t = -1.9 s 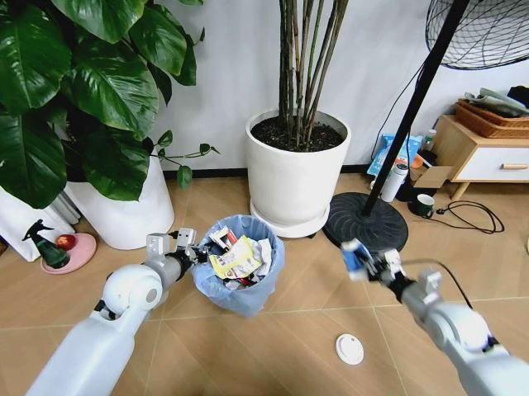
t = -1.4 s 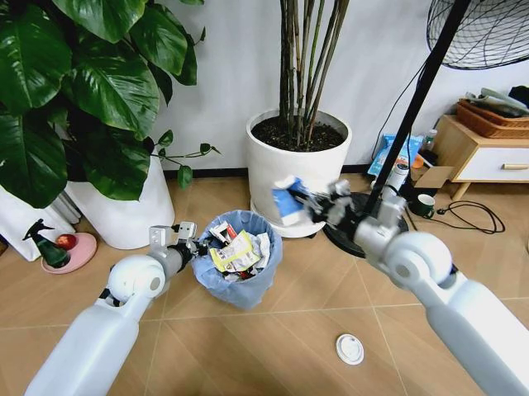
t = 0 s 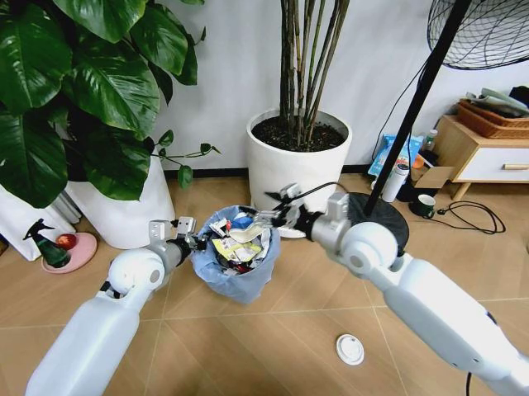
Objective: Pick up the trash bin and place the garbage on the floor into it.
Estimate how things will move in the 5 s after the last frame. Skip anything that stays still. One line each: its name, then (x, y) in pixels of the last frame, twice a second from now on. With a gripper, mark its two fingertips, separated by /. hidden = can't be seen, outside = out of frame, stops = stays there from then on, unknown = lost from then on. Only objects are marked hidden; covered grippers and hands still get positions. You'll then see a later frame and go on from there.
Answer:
white plastic cup lid: (350, 349) (350, 349) (350, 349) (350, 349) (350, 349) (349, 349) (348, 349) (348, 348) (347, 347) (350, 323) (340, 268)
robot's right gripper: (272, 190)/(249, 203) (336, 226)/(310, 237) (391, 292)/(365, 301) (398, 337)/(373, 347) (368, 333)/(345, 345) (356, 335)/(334, 345) (354, 338)/(332, 347) (349, 339)/(335, 344) (347, 340)/(340, 343) (347, 328)/(345, 328) (339, 254)/(337, 255)

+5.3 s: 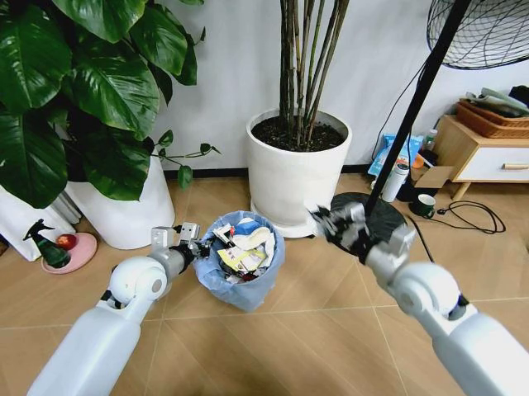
white plastic cup lid: (318, 221) (275, 212) (254, 220) (249, 226) (247, 227) (241, 228) (235, 232) (234, 236) (234, 239) (236, 240) (238, 241)
robot's right gripper: (310, 205)/(308, 206) (264, 202)/(263, 203) (248, 210)/(246, 212) (252, 211)/(238, 222) (259, 196)/(236, 212) (303, 182)/(278, 192) (363, 200)/(333, 207) (392, 226)/(358, 229) (394, 233)/(359, 234) (393, 236)/(358, 238) (392, 238)/(356, 240)

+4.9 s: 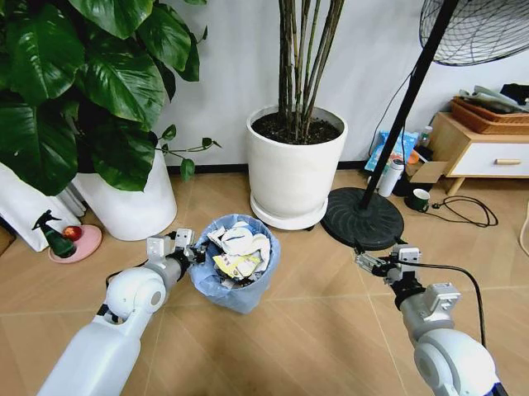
robot's right gripper: (392, 237)/(357, 239) (388, 241)/(353, 243) (392, 243)/(355, 245) (389, 244)/(353, 247) (388, 244)/(353, 248) (389, 245)/(353, 247) (388, 245)/(353, 248) (388, 246)/(353, 249) stops

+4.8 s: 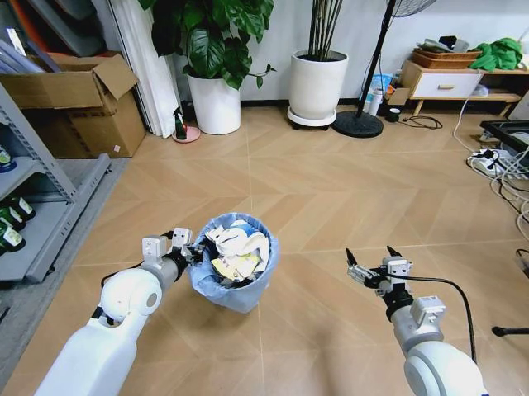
trash bin with blue liner: (234, 262) (235, 262) (235, 261) (235, 261) (221, 268) (200, 288) (193, 296) (194, 295) (192, 292) stops
blue and white paper cup: (245, 235) (246, 235) (246, 234) (246, 234) (231, 241) (210, 259) (203, 267) stops
white plastic cup lid: (231, 242) (232, 241) (232, 241) (232, 241) (219, 247) (200, 266) (194, 274) (195, 271) (195, 266) stops
robot's left gripper: (206, 242)/(207, 242) (207, 242)/(207, 242) (207, 242)/(207, 242) (207, 242)/(207, 242) (192, 252)/(192, 252) (163, 278)/(163, 278) (166, 280)/(167, 280) (165, 279)/(170, 279) (157, 274)/(178, 272) (148, 270)/(178, 266) (148, 254)/(177, 248)
robot's right gripper: (385, 247)/(350, 250) (384, 249)/(349, 251) (384, 251)/(349, 253) (384, 251)/(349, 254) (387, 249)/(352, 251) (385, 250)/(350, 252) (386, 252)/(351, 254) (388, 251)/(353, 253) (390, 249)/(355, 251) (392, 249)/(357, 250) (400, 240)/(363, 240)

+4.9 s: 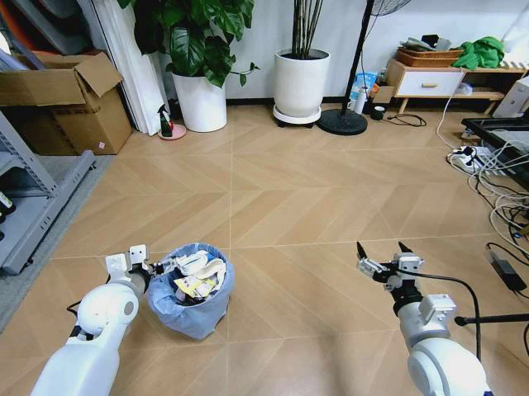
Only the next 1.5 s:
robot's left gripper: (145, 262)/(175, 256) (151, 228)/(183, 222) (139, 247)/(177, 243) (136, 264)/(177, 260)
robot's right gripper: (397, 242)/(361, 243) (427, 236)/(385, 233) (451, 232)/(401, 234) (431, 231)/(382, 233)

